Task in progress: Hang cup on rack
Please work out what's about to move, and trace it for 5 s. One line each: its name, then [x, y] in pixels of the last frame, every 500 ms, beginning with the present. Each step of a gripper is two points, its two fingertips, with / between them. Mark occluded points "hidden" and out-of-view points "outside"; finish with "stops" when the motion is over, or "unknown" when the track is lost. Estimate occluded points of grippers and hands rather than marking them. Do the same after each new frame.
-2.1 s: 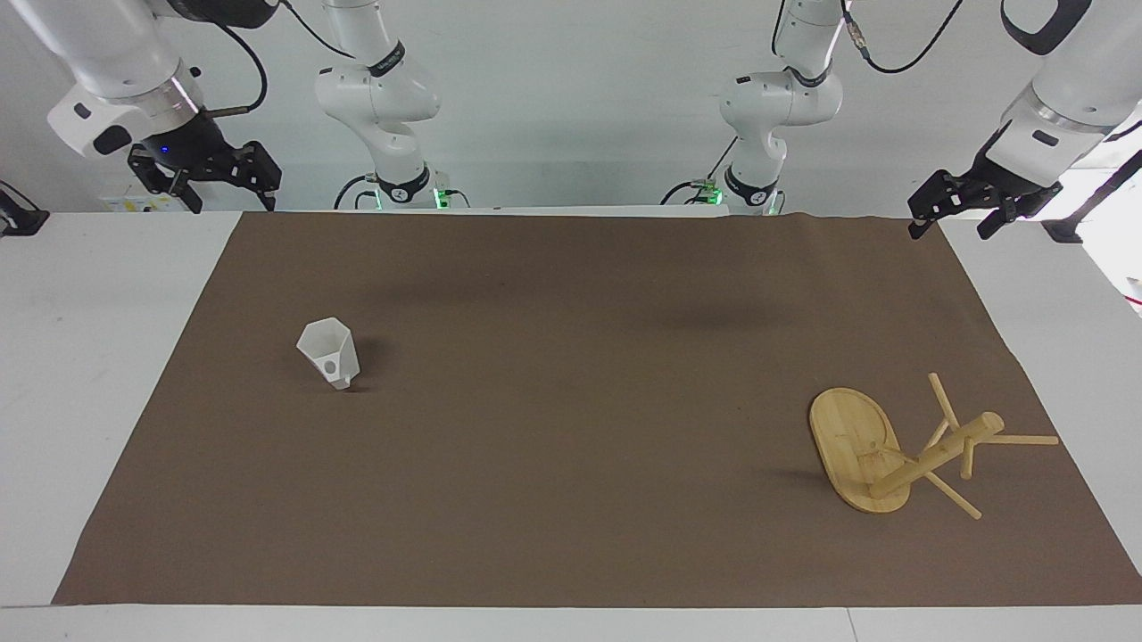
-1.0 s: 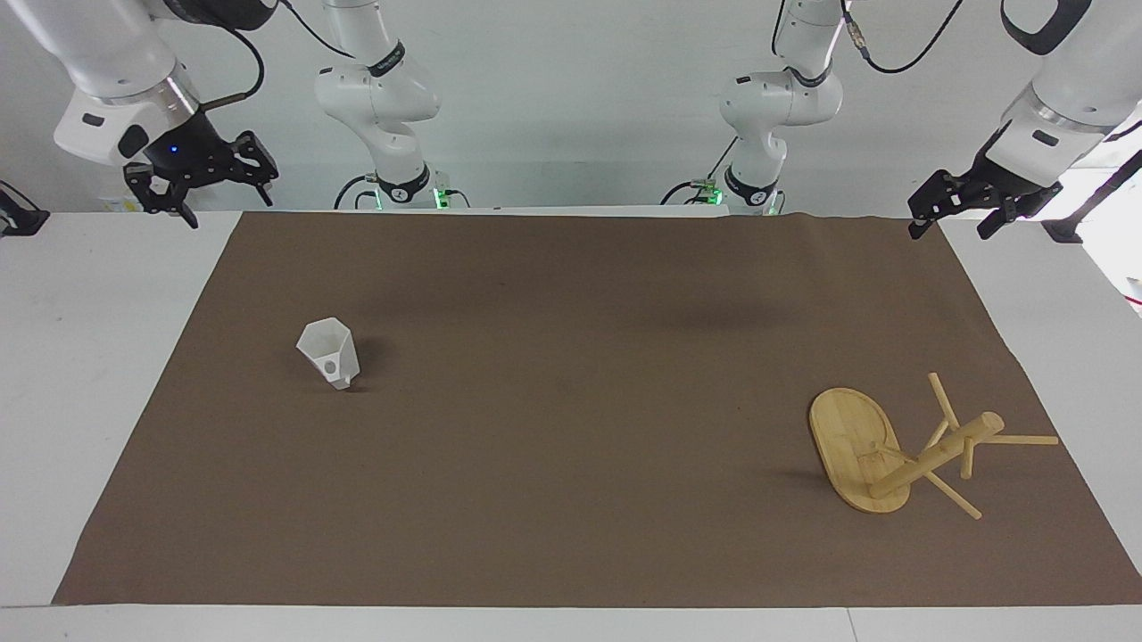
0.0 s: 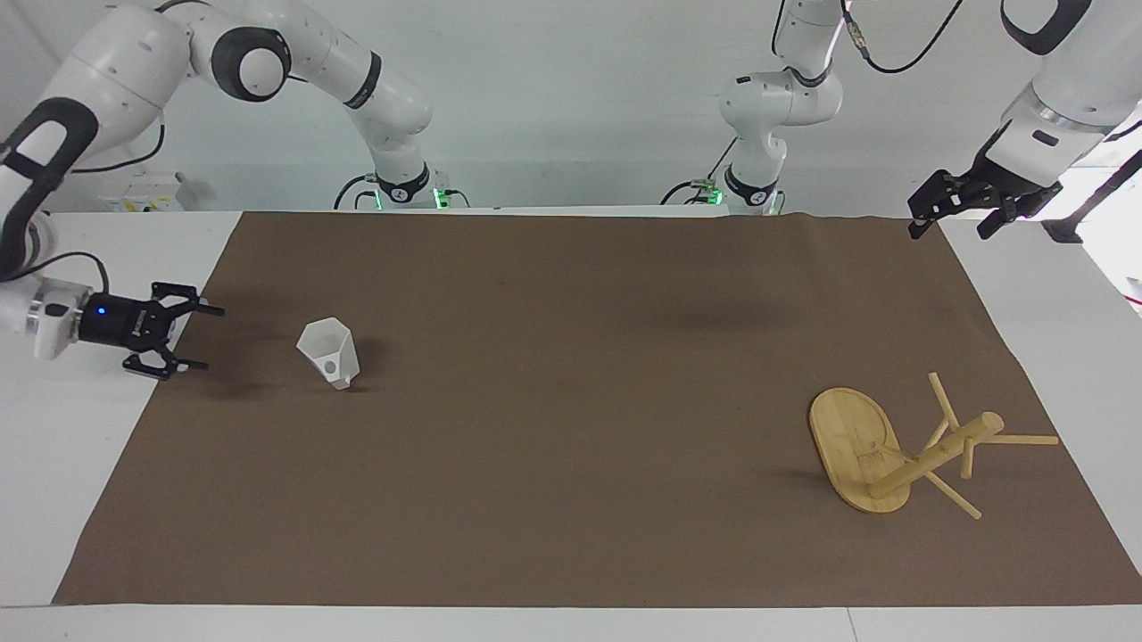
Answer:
white faceted cup: [330, 353] [330, 353] [330, 353] [330, 353] [337, 353] [396, 357] [519, 360] [626, 350] [662, 337] stops
robot's left gripper: [918, 233]/[982, 232] [918, 233]/[982, 232] [918, 233]/[982, 232] [918, 233]/[982, 232] [918, 233]/[982, 232] [918, 233]/[982, 232] [880, 236]/[944, 237] [713, 255]/[769, 246] [680, 291]/[728, 275] [685, 316]/[726, 293] [672, 332]/[704, 309]
robot's right gripper: [209, 365]/[224, 316] [298, 380]/[302, 338] [325, 375]/[327, 335] [339, 379]/[340, 339] [355, 375]/[354, 343] [405, 378]/[403, 341] [546, 395]/[547, 355] [642, 379]/[646, 340] [674, 361]/[680, 324] stops

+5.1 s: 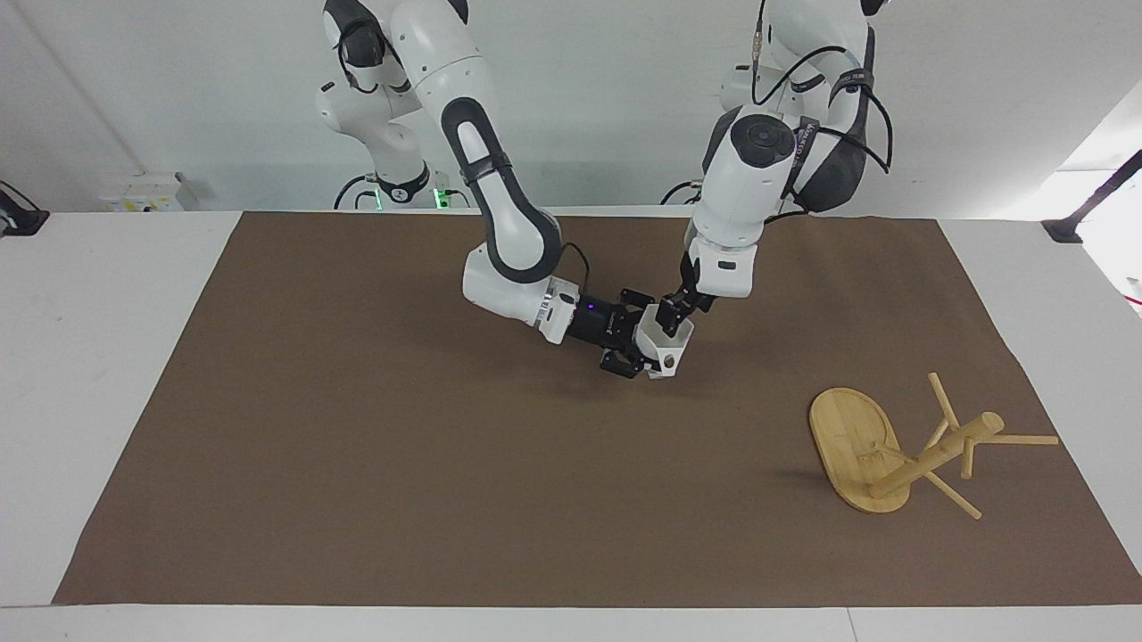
white faceted cup: [662, 339] [662, 339] [662, 344] [679, 367] [747, 410] [798, 440] [816, 445] [839, 446] [862, 445] [877, 460] [878, 465]
robot's left gripper: [670, 333]/[700, 311] [675, 324]/[676, 323] [675, 327]/[676, 326] [694, 342]/[695, 341] [768, 396]/[769, 395] [790, 419]/[791, 418] [817, 421]/[817, 420] [836, 422]/[836, 421] [857, 421]/[857, 420] [867, 418]/[867, 413] [882, 414]/[880, 385]
robot's right gripper: [668, 367]/[675, 330] [668, 367]/[675, 330] [659, 374]/[669, 328] [570, 402]/[578, 354] [409, 384]/[412, 333] [287, 321]/[314, 268] [228, 262]/[288, 228] [202, 221]/[270, 210] [223, 219]/[291, 213] stops

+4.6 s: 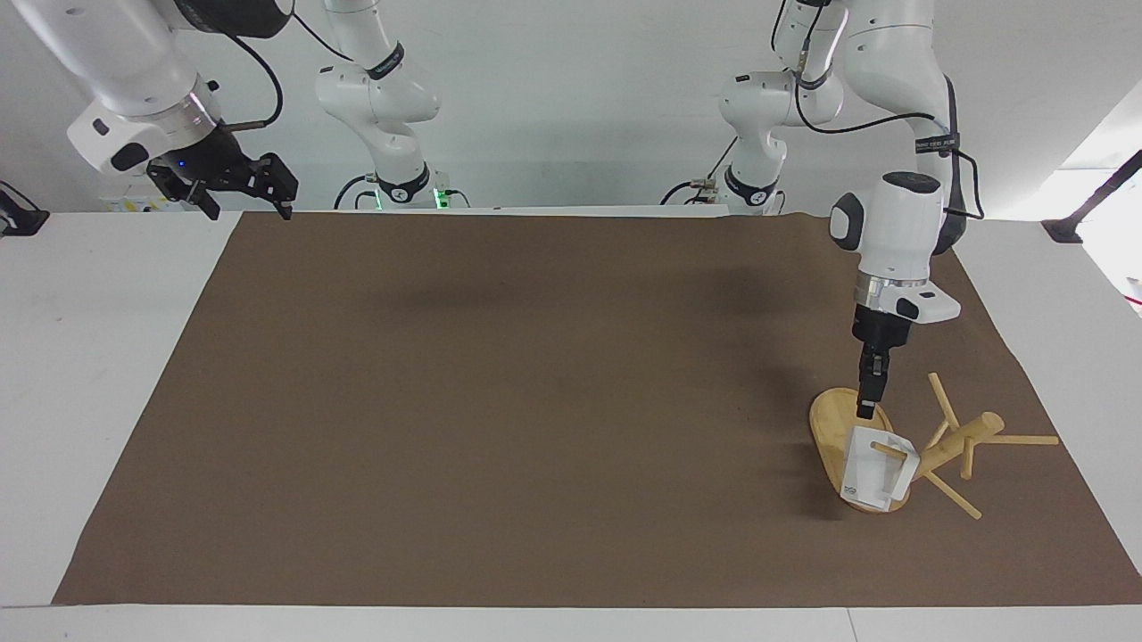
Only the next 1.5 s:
robot's left gripper: [867, 417]/[866, 409] [887, 411]/[885, 380] [904, 328]/[930, 297] [916, 251]/[975, 240]

